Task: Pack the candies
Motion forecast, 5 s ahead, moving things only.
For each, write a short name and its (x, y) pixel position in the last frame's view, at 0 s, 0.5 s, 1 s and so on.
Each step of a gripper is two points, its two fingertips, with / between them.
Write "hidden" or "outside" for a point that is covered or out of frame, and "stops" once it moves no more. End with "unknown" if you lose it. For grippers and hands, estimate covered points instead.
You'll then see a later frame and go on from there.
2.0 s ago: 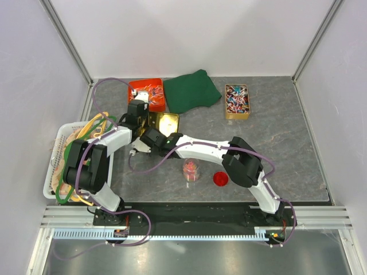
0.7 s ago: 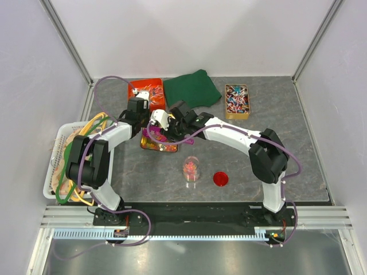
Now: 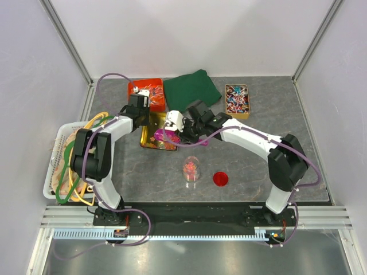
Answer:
magenta plastic scoop: (177, 138) (199, 138) (215, 146) (218, 155) (217, 158) (215, 157) (212, 156) (210, 156) (210, 151) (257, 119) (263, 112)
robot's left gripper: (147, 120)/(147, 120) (147, 125)/(147, 125) (141, 124)/(141, 124) (136, 125)/(143, 125) (135, 125)/(147, 126) (137, 122)/(149, 123) (136, 122)/(148, 123) (136, 122)/(148, 123) (136, 121)/(149, 122) (137, 116)/(152, 117) (143, 119)/(156, 122)
robot's right gripper: (182, 142)/(183, 138) (205, 137)/(205, 133) (222, 150)/(221, 144) (223, 158)/(222, 153) (225, 159)/(224, 153) (222, 155)/(221, 150) (223, 154)/(221, 149) (222, 154)/(220, 149) (221, 147)/(220, 142) (257, 124)/(260, 120) (264, 115)/(268, 114)

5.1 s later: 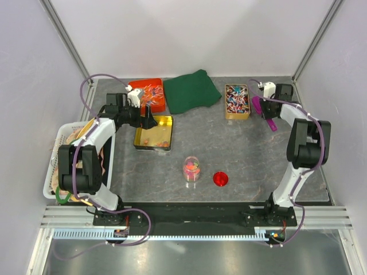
red round lid: (221, 179) (221, 179) (221, 179) (221, 179) (221, 179) (221, 179) (221, 178) (222, 175) (222, 174) (222, 156) (222, 130)
robot's left gripper: (144, 120)/(157, 124) (152, 129)/(162, 138) (157, 135)/(166, 146) (157, 133)/(165, 146) (157, 138)/(164, 153) (152, 131)/(161, 149) (151, 132)/(160, 150) (151, 133)/(160, 151) (151, 133)/(160, 150) (151, 124)/(161, 142) (148, 103)/(161, 122)
robot's right gripper: (263, 116)/(267, 114) (261, 112)/(265, 111) (259, 114)/(264, 113) (257, 117)/(270, 112) (232, 125)/(243, 114) (227, 165)/(232, 155) (225, 177)/(228, 166) (223, 173)/(225, 165) (223, 169)/(223, 169) (225, 153)/(225, 153) (225, 118)/(225, 118)

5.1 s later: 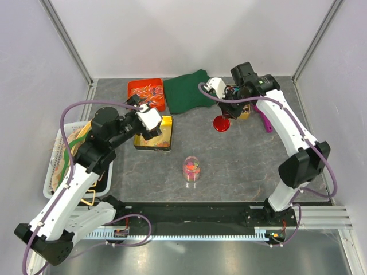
red round lid: (221, 123) (219, 119) (215, 123) (212, 134) (207, 137) (207, 136) (205, 136) (186, 119) hidden hidden (183, 125)
robot's left gripper: (147, 99)/(161, 120) (158, 114)/(162, 134) (204, 136)/(197, 147) (211, 130)/(204, 141) (210, 133)/(205, 140) (208, 138)/(207, 139) (206, 138)/(205, 139) (196, 112)/(196, 114) (161, 120)/(162, 123) (167, 131)/(169, 133) (184, 126)/(185, 128)
robot's right gripper: (224, 117)/(224, 117) (221, 112)/(221, 112) (211, 115)/(211, 115) (211, 127)/(211, 127) (206, 130)/(206, 130) (207, 128)/(207, 128) (210, 129)/(212, 118) (234, 117)/(246, 98) (234, 113)/(251, 96) (223, 124)/(235, 106) (215, 123)/(227, 106)

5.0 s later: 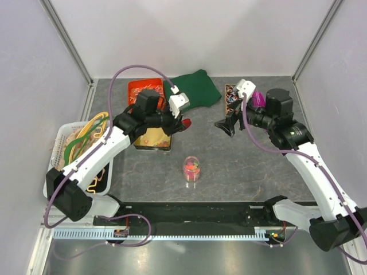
red round lid: (183, 125) (198, 119) (197, 125) (195, 124) hidden hidden hidden hidden hidden hidden hidden
robot's left gripper: (184, 126)/(185, 128) (200, 119)/(201, 121) (204, 129)/(204, 130) (202, 128)/(202, 128) (202, 128)/(202, 128) (202, 128)/(202, 129) (202, 129)/(202, 129) (202, 128)/(202, 129) (202, 127)/(202, 128) (177, 101)/(179, 103) (176, 134)/(178, 137)
robot's right gripper: (215, 123)/(227, 107) (204, 136)/(214, 116) (203, 135)/(214, 115) (201, 136)/(211, 117) (198, 139)/(207, 119) (197, 137)/(206, 119) (198, 135)/(205, 118) (198, 134)/(205, 120) (199, 134)/(205, 121) (200, 134)/(206, 120) (203, 132)/(210, 118)

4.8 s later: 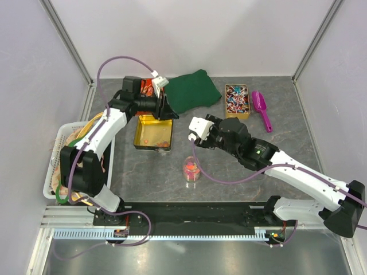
red round lid: hidden hidden (214, 121) (214, 121) (212, 128) (211, 135) (210, 144) (210, 152) (204, 159) (202, 159) (201, 158)
clear candy jar: (192, 169) (192, 169) (192, 169) (195, 171) (198, 171) (200, 170) (201, 169) (202, 168) stops
robot's left gripper: (177, 115)/(179, 117) (179, 148)/(180, 153) (178, 159)/(179, 166) (187, 169)/(187, 177) (189, 171)/(189, 179) (192, 161)/(194, 179) (197, 162)/(199, 179) (202, 160)/(204, 178) stops
robot's right gripper: (201, 134)/(207, 120) (208, 126)/(216, 112) (211, 126)/(220, 112) (211, 125)/(219, 111) (210, 134)/(216, 120) (210, 144)/(215, 130) (210, 154)/(213, 140) (210, 160)/(212, 147) (205, 169)/(205, 156) (202, 168)/(202, 155) (201, 168)/(202, 155)

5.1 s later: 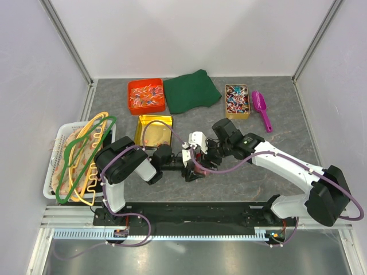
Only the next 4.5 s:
robot's right gripper: (201, 168)/(202, 155) (202, 165)/(204, 152) (204, 164)/(205, 152) (204, 165)/(205, 152) (207, 163)/(208, 150) (206, 163)/(208, 150) (205, 164)/(207, 151) (203, 166)/(204, 153) (203, 166)/(205, 152) (204, 169)/(205, 154)

